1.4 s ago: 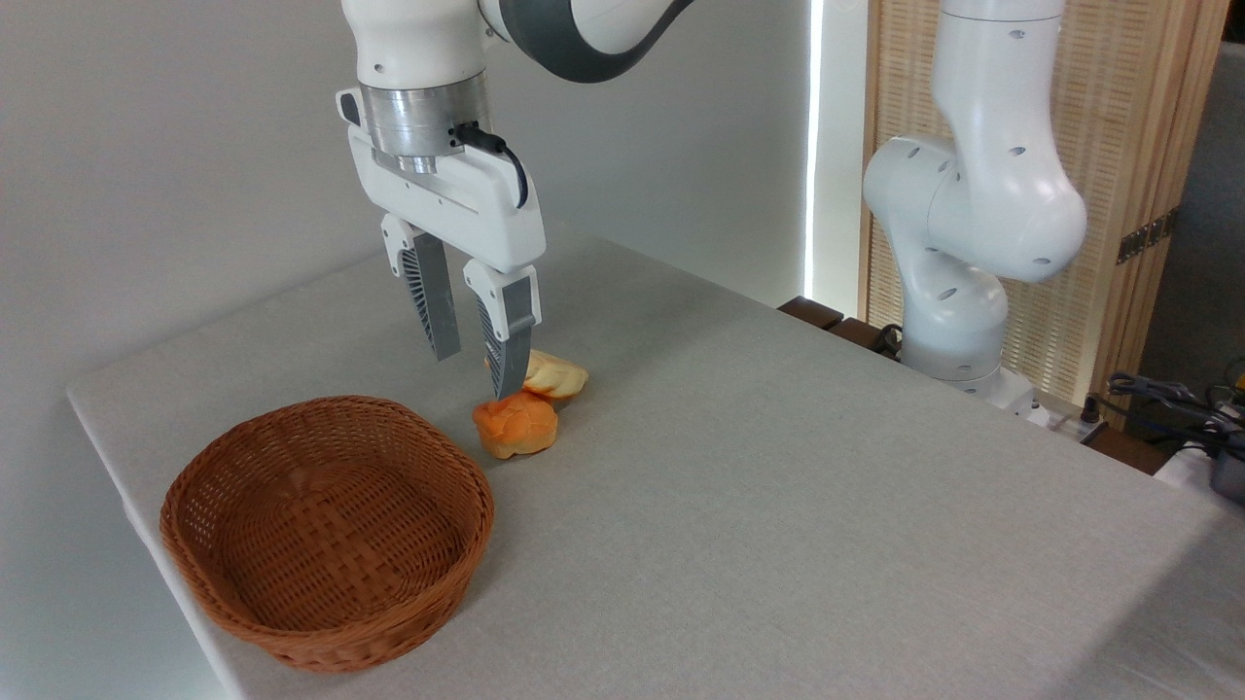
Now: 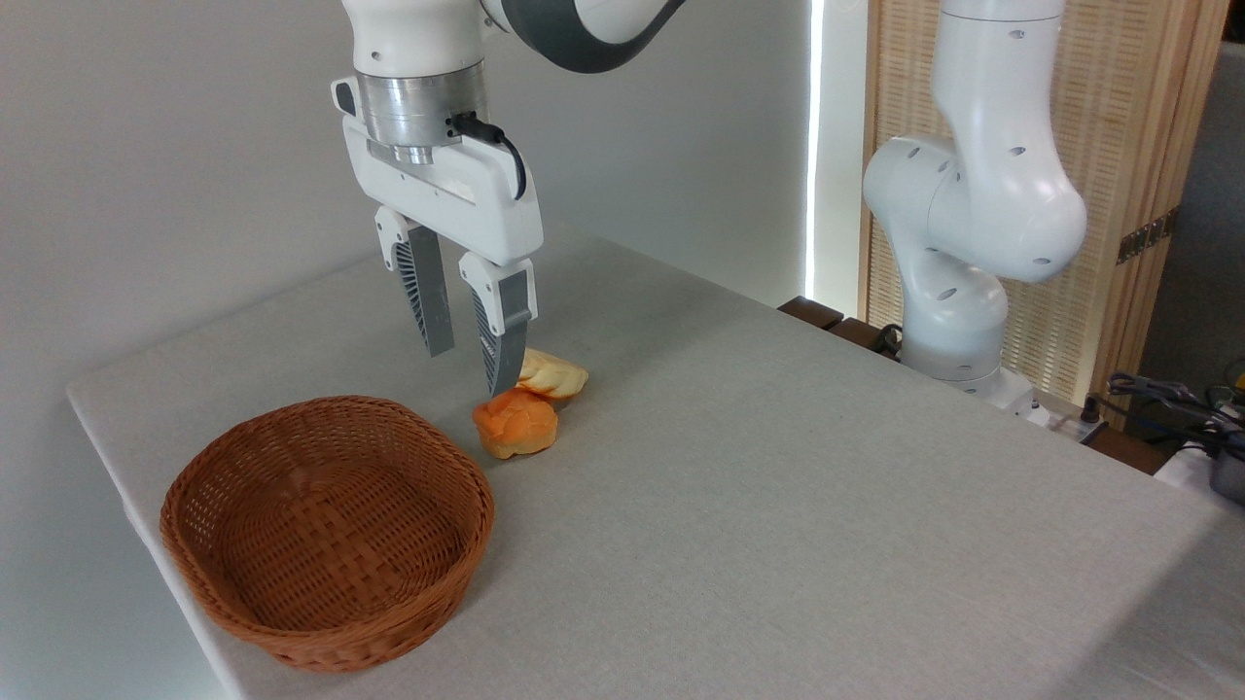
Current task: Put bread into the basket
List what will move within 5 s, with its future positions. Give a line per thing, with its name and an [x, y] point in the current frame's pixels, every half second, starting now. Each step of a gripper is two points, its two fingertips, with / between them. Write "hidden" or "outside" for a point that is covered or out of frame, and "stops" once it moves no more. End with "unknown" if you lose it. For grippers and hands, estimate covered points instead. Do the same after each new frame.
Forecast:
pale long croissant bread: [539, 371] [539, 371] [541, 371] [543, 372] [543, 372] [543, 373] [475, 356] [386, 411] [343, 482] [334, 529] [329, 558]
robot gripper: [440, 354]/[500, 395] [444, 369]/[498, 410] [482, 360]/[533, 399] [506, 355]/[552, 392] [507, 358]/[546, 389] [508, 361]/[540, 386] [440, 338]/[477, 367] [340, 357]/[393, 393] [324, 382]/[384, 422] [372, 390]/[427, 433] [401, 395]/[453, 439]

